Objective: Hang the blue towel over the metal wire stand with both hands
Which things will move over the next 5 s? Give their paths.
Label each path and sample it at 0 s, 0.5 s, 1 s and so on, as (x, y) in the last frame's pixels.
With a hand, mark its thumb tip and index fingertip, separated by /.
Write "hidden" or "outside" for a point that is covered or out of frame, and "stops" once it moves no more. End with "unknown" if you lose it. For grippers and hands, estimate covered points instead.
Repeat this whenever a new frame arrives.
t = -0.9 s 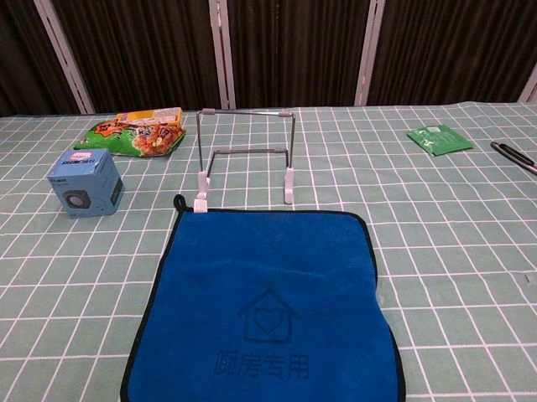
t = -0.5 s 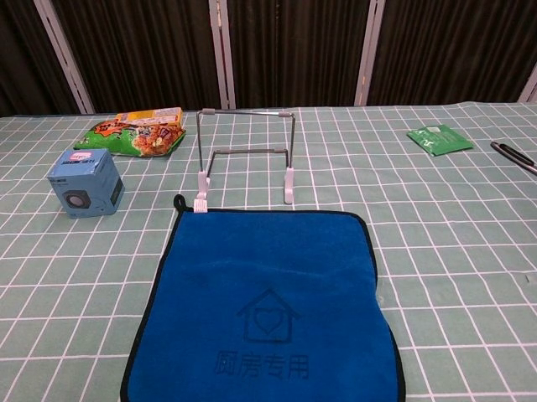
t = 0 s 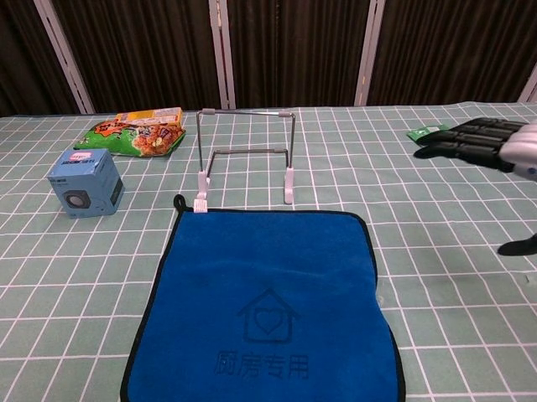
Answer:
blue towel with black trim: (265, 305) (265, 305) (265, 305) (265, 305) (264, 305) (260, 305) (256, 305) (254, 304) (253, 304) (254, 303) (260, 302)
left robot hand: outside outside outside outside outside outside outside (0, 219)/(55, 142) (79, 251)/(123, 202) (126, 284)/(166, 247) (157, 290)/(193, 257)
right robot hand: (498, 250)/(415, 155) (423, 281)/(336, 208) (401, 289)/(315, 216) (376, 291)/(293, 224) (365, 287)/(290, 232) (348, 275)/(310, 253) (338, 265)/(322, 264) (335, 257)/(320, 256) (333, 254)/(316, 253) (339, 251)/(320, 249) (346, 250)/(328, 247)

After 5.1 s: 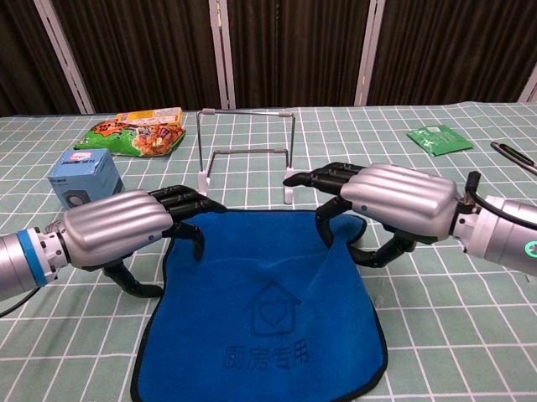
blue towel with black trim: (261, 302) (265, 301) (268, 298) (283, 190) (282, 98) (278, 90) (270, 120) (262, 134) (253, 146) (241, 157) (241, 157)
left robot hand: (163, 291)/(198, 259) (173, 281)/(190, 267) (169, 262)/(181, 250) (168, 160)/(179, 142) (166, 70)/(174, 49) (169, 58)/(177, 39) (168, 88)/(176, 72) (164, 105)/(171, 90) (157, 118)/(170, 77) (111, 117)/(126, 27) (54, 105)/(60, 3)
right robot hand: (347, 250)/(330, 247) (352, 250)/(335, 247) (357, 234)/(337, 229) (372, 112)/(344, 100) (381, 23)/(352, 7) (374, 39)/(350, 21) (362, 80)/(342, 61) (348, 98)/(329, 79) (347, 107)/(321, 63) (398, 107)/(379, 20) (471, 94)/(474, 0)

